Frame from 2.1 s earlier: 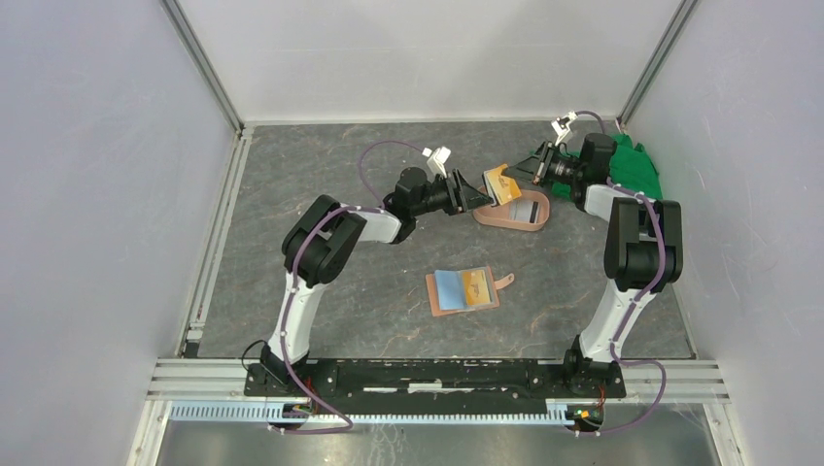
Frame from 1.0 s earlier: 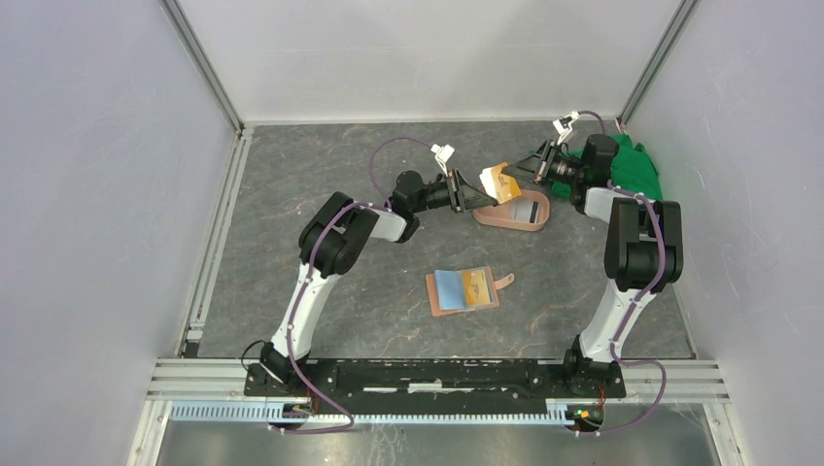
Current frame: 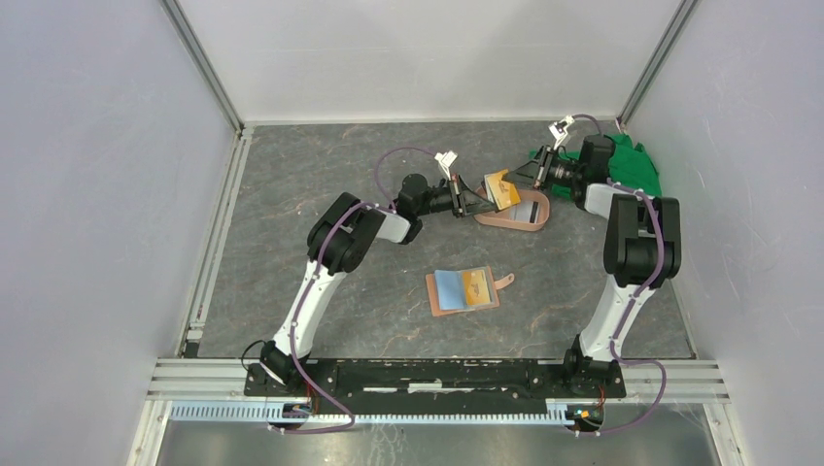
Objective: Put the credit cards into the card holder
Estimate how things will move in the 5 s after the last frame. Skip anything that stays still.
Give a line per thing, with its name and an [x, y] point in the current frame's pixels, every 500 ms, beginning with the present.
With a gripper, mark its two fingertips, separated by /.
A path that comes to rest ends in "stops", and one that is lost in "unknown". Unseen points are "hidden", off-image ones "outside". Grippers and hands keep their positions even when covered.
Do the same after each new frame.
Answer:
yellow credit card: [503, 189] [503, 192] [504, 193] [506, 192] [508, 192] [517, 193] [525, 188] [527, 191] [530, 188] [529, 203] [514, 227]
robot's left gripper: [495, 206]/[495, 206] [494, 210]/[494, 210] [492, 202]/[492, 202] [491, 203]/[491, 203] [491, 203]/[491, 203] [490, 206]/[490, 206] [492, 209]/[492, 209] [494, 209]/[504, 207] [479, 196]/[497, 196] [449, 202]/[469, 208] [445, 222]/[457, 226]
robot's right gripper: [505, 177]/[505, 177] [505, 185]/[506, 186] [505, 193]/[508, 194] [508, 195]/[509, 195] [514, 197]/[515, 197] [522, 199]/[522, 199] [533, 191]/[533, 191] [533, 196]/[533, 196] [537, 192]/[537, 192] [537, 206]/[537, 206] [518, 233]/[518, 233]

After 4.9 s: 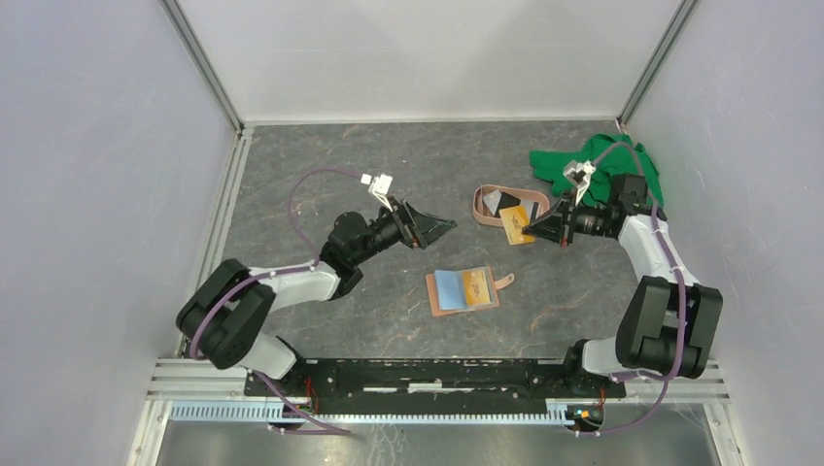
yellow credit card: [516, 225] [496, 239] [490, 242] [486, 249] [479, 262] [471, 277] [474, 282] [476, 281] stops
robot's left gripper: [442, 219]/[456, 223] [466, 240]/[475, 245] [478, 245]/[484, 249] [488, 249]/[488, 249] [471, 272]/[471, 272] [468, 280]/[468, 280] [472, 287]/[472, 287] [469, 285]/[470, 286] [421, 262]/[437, 271] [444, 289]/[447, 289] [448, 294]/[448, 294]
robot's right gripper: [522, 228]/[522, 228] [501, 244]/[501, 244] [496, 245]/[496, 245] [494, 247]/[494, 247] [496, 256]/[498, 239] [486, 283]/[486, 268] [482, 275]/[482, 268] stops

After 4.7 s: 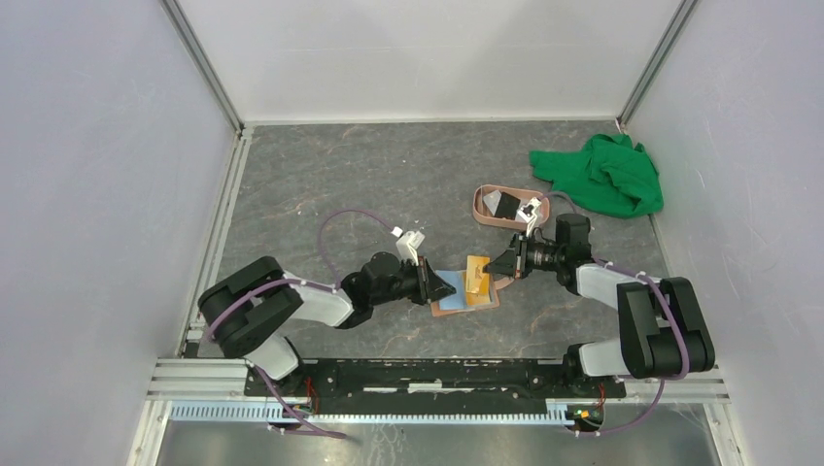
yellow credit card: [478, 274] [476, 277] [475, 280] [473, 282] [471, 284] [469, 286] [467, 289] [466, 290] stops
robot's left gripper: [454, 289]/[454, 289] [444, 296]/[444, 296] stops
robot's right gripper: [484, 267]/[484, 267] [482, 272]/[482, 272] [481, 274]/[481, 274] [480, 273]/[480, 273] [477, 275]/[477, 275] [474, 280]/[474, 280] [472, 282]/[472, 282] [471, 283]/[471, 283] [467, 283]/[467, 283] [460, 283]/[463, 283] [459, 283]/[466, 281]

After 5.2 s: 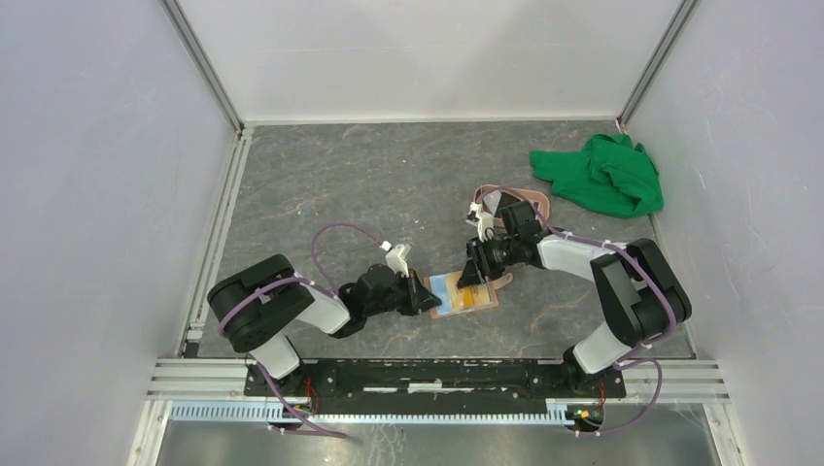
robot's left gripper: [440, 301]/[440, 301] [442, 299]/[442, 299] [457, 302]/[458, 303] [475, 299]/[478, 300] [474, 295]/[477, 295] [476, 295]/[480, 295] [467, 292]/[470, 292] [460, 291]/[463, 291] [452, 285]/[456, 285] [416, 293]/[433, 294] [418, 285]/[434, 285]

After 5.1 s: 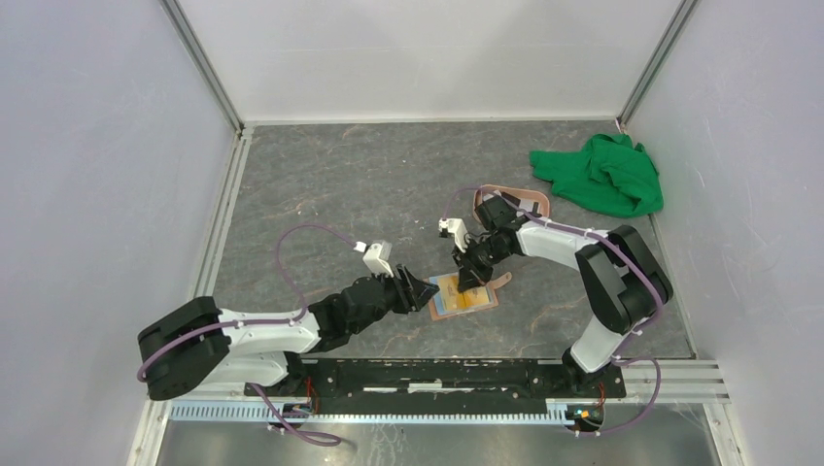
yellow credit card: [453, 293] [453, 293] [453, 293] [453, 293] [453, 293] [453, 293] [455, 293] [460, 292] [463, 291] [471, 289] [476, 288]
robot's left gripper: [424, 286]/[436, 286] [431, 293]/[440, 292] [433, 295]/[440, 295] [434, 295]/[441, 295] [435, 297]/[442, 297] [437, 299]/[443, 298] [441, 300]/[448, 299] [447, 294]/[453, 293] [451, 293]/[458, 292] [465, 284]/[471, 283] [472, 281]/[478, 280]
robot's right gripper: [458, 289]/[458, 289] [454, 291]/[454, 290] [456, 295]/[456, 293] [457, 294]/[457, 292] [457, 293]/[457, 292] [457, 294]/[457, 292] [457, 294]/[457, 292] [460, 289]/[460, 287] [466, 279]/[467, 277] [472, 273]/[473, 271] [475, 272]/[476, 269]

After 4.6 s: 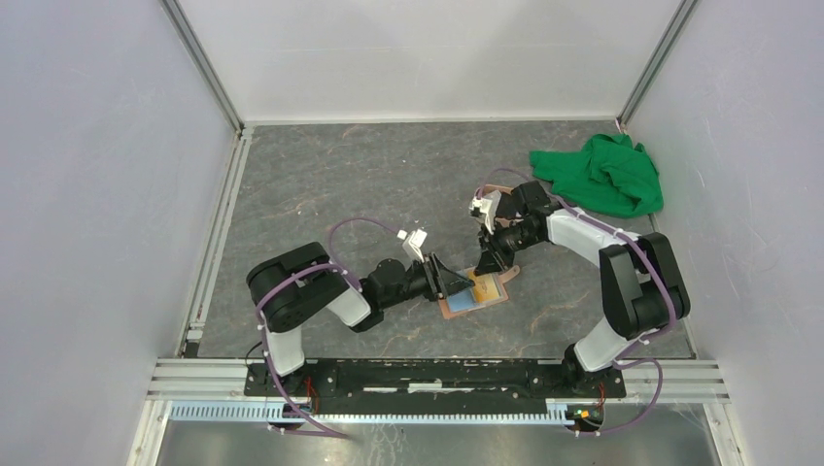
robot's left gripper: [468, 283]/[474, 282] [473, 281]/[479, 280] [481, 278]/[483, 278] [482, 283]/[482, 283] [479, 270]/[481, 270] [468, 285]/[468, 285] [473, 283]/[473, 283] [465, 279]/[465, 279] [431, 204]/[458, 207] [473, 193]/[488, 194] [479, 199]/[490, 200]
robot's right gripper: [474, 272]/[475, 270] [477, 271]/[478, 268] [488, 262]/[490, 260] [486, 266]/[487, 263] [485, 280]/[486, 278] [485, 278]/[485, 277] [485, 279]/[486, 277] [502, 249]/[503, 246] [510, 248]/[518, 237] [521, 239]/[533, 226] [522, 239]/[533, 227]

